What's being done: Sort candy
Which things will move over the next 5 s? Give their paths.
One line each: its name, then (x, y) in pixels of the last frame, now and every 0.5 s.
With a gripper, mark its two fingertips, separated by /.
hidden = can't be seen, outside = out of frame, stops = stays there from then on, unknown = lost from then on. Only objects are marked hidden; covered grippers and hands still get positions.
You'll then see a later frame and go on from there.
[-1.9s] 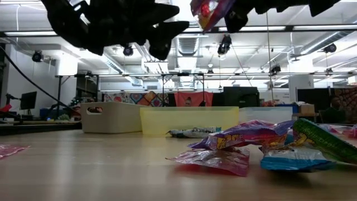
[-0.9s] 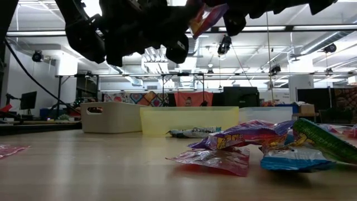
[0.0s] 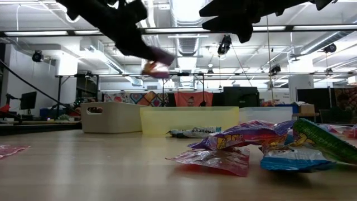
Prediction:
purple candy packet: (158, 63) (127, 92) hidden hidden hidden hidden hidden hidden hidden hidden hidden
white and blue candy bar: hidden hidden hidden hidden hidden hidden hidden hidden (355, 135) (300, 59) hidden
robot's left gripper: (156, 60)/(156, 60) (124, 88)/(124, 88) (120, 104)/(120, 104) (118, 101)/(120, 103) (130, 80)/(132, 80) (142, 62)/(143, 59) (146, 50)/(147, 46) (149, 50)/(150, 47) (152, 55)/(153, 51) (151, 42)/(151, 38) (150, 34)/(149, 28)
robot's right gripper: (200, 15)/(203, 26) (200, 15)/(203, 27) (202, 20)/(205, 32) (203, 25)/(207, 38) (208, 20)/(209, 34) (277, 55)/(262, 65) outside outside outside (327, 52)/(325, 53) (223, 55)/(222, 55)

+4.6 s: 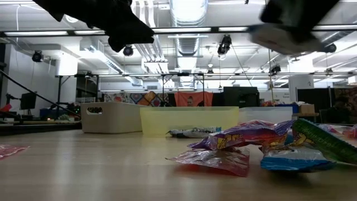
robot's left gripper: (152, 40)/(153, 35) (145, 37)/(143, 30) (109, 66)/(107, 59) (104, 70)/(102, 63) (91, 71)/(89, 63) (28, 86)/(21, 76) outside outside outside outside outside
robot's right gripper: (292, 42)/(290, 44) (218, 64)/(218, 64) (213, 104)/(213, 104) (212, 117)/(211, 116) (211, 113)/(210, 111) (203, 95)/(202, 94) (200, 90)/(199, 90) stops

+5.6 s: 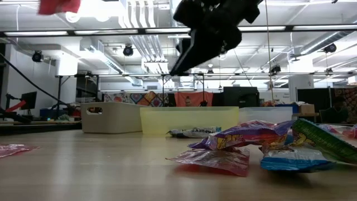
red Twizzlers packet: (59, 3) (88, 9) (117, 15) (146, 20) (150, 21) (161, 35) (202, 70) (243, 93) hidden hidden hidden
robot's left gripper: outside outside (121, 18)/(121, 18) (143, 19)/(143, 19) (146, 17)/(146, 17) (145, 23)/(143, 20) (124, 48)/(122, 45) (123, 48)/(121, 45) (123, 50)/(122, 48) stops
robot's right gripper: (177, 71)/(172, 73) (144, 12)/(144, 19) outside outside outside outside (205, 66)/(205, 66) (242, 101)/(242, 101) (237, 106)/(238, 107) (237, 107)/(243, 108) (214, 77)/(218, 81)

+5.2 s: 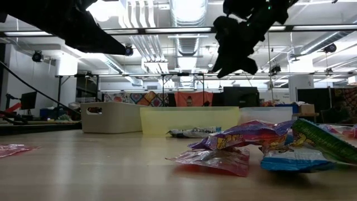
purple candy packet: (340, 131) (340, 131) (340, 131) (339, 131) (313, 115) (244, 60) (221, 38) (206, 22) (206, 19) (193, 29) (158, 48)
robot's left gripper: (125, 52)/(124, 50) (124, 30)/(122, 29) (126, 29)/(124, 28) (127, 33)/(126, 32) (132, 26)/(128, 23) (133, 5)/(129, 0) (146, 2)/outside (169, 30)/(162, 16) (195, 25)/(186, 8) (192, 22)/(191, 21) (168, 39)/(168, 39)
robot's right gripper: (215, 71)/(218, 76) (274, 83)/(278, 87) (331, 115)/(339, 112) (349, 140)/(350, 136) (324, 122)/(324, 122) (236, 52)/(236, 52) (206, 15)/(205, 15) (205, 0)/(205, 0) (206, 1)/(206, 1) (200, 12)/(197, 16) (198, 20)/(191, 35)

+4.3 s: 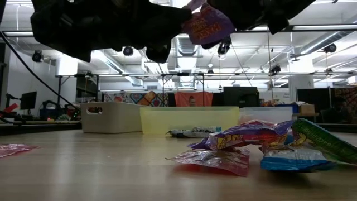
purple candy packet: (208, 21) (172, 40) (137, 59) hidden hidden hidden hidden hidden hidden hidden hidden
robot's left gripper: (192, 21)/(191, 17) (183, 31)/(183, 31) (133, 57)/(133, 57) (115, 99)/(115, 99) (120, 104)/(121, 105) (125, 93)/(126, 93) (144, 49)/(144, 48) (143, 49)/(143, 48) (143, 51)/(143, 49) (146, 47)/(147, 45) (146, 46)/(147, 44)
robot's right gripper: (204, 6)/(204, 6) (202, 7)/(192, 22) (194, 32)/(191, 43) (193, 35)/(192, 47) (196, 41)/(195, 53) (196, 42)/(197, 56) (219, 70)/(219, 77) (223, 89)/(223, 91) (208, 126)/(210, 122) (209, 141)/(210, 138) (208, 138)/(208, 138)

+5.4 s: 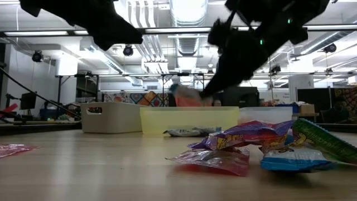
white and blue candy bar: (191, 94) (197, 77) (202, 94) hidden hidden hidden hidden hidden hidden hidden hidden
red Twizzlers packet: (10, 150) (10, 150) (10, 150) (10, 150) (10, 150) (10, 150) (10, 150) (10, 149) (14, 136) (31, 89) (66, 67)
robot's left gripper: (141, 40)/(141, 38) (121, 43)/(120, 39) (86, 63)/(85, 58) (47, 59)/(47, 52) outside outside outside outside outside (29, 105)/(29, 105) (94, 67)/(94, 66)
robot's right gripper: (201, 95)/(201, 95) (206, 78)/(206, 78) (210, 93)/(211, 93) (208, 92)/(212, 93) (203, 86)/(206, 87) (203, 87)/(206, 88) (202, 86)/(206, 87) (202, 85)/(205, 87) (202, 85)/(205, 87) (202, 71)/(205, 73) (204, 54)/(204, 60)

